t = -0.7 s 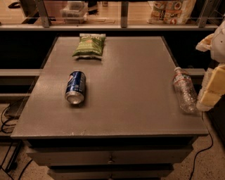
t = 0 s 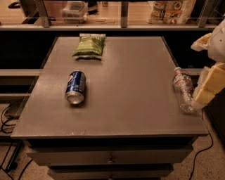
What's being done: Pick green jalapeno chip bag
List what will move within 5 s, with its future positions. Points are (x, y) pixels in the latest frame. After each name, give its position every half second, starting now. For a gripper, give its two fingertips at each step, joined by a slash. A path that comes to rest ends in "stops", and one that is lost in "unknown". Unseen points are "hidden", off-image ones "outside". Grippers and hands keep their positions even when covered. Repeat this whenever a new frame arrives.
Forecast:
robot gripper with yellow fingers: (195, 105)/(192, 47) (181, 99)/(182, 44) (168, 94)/(171, 41) (152, 86)/(160, 37) (132, 76)/(144, 33) (120, 71)/(133, 33) (112, 69)/(125, 33) (106, 66)/(119, 32) (101, 64)/(114, 31) (95, 63)/(109, 32) (89, 62)/(103, 34)

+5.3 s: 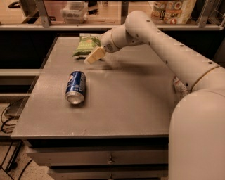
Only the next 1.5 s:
green jalapeno chip bag: (90, 46) (90, 46) (90, 45) (90, 36)
robot gripper with yellow fingers: (86, 62)/(98, 38) (89, 55)/(94, 43) (94, 46)/(94, 43) (96, 29)/(97, 26)

